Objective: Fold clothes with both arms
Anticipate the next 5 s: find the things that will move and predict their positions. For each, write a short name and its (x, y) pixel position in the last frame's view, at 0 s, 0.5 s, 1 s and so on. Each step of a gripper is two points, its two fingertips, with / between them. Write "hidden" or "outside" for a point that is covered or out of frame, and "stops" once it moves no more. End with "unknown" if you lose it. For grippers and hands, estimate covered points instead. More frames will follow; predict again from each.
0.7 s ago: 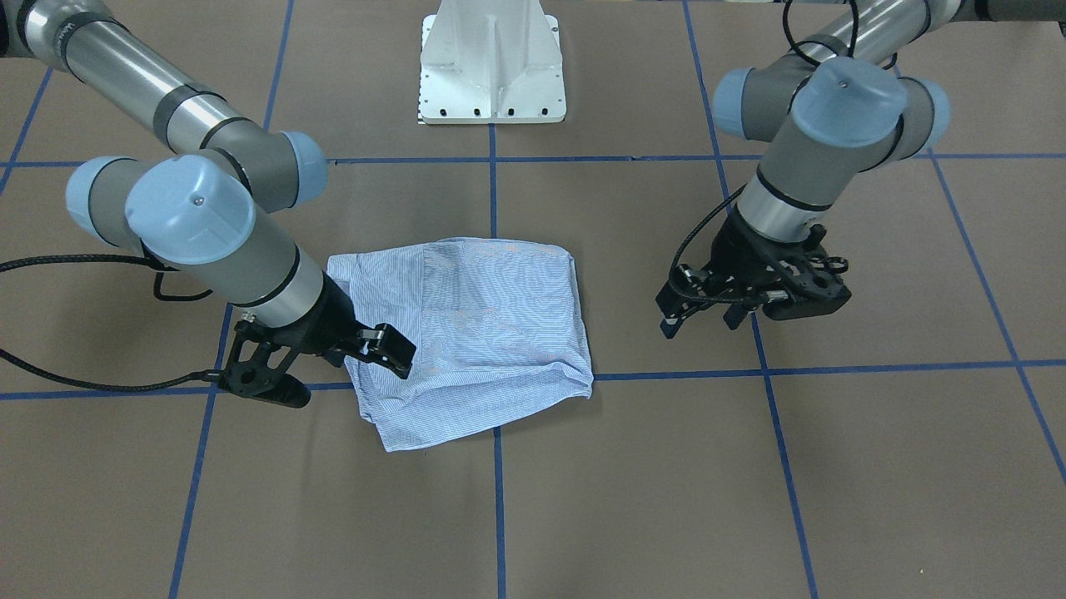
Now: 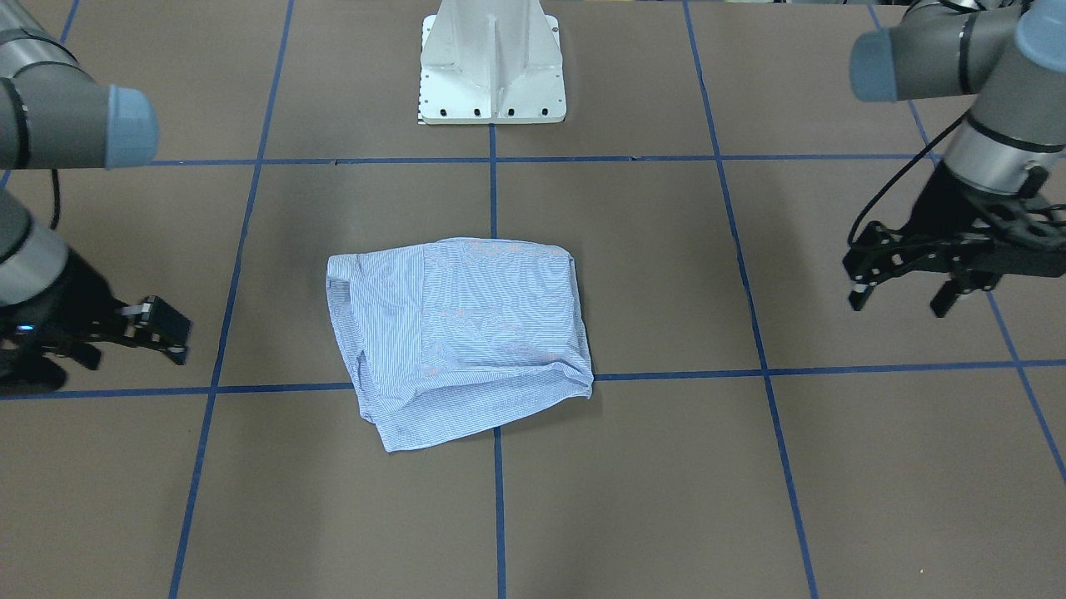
robot's left gripper: (962, 309)/(885, 302) outside/(1045, 257) outside outside outside outside outside stops
robot's right gripper: (134, 351)/(52, 359) outside outside outside outside outside outside outside outside stops

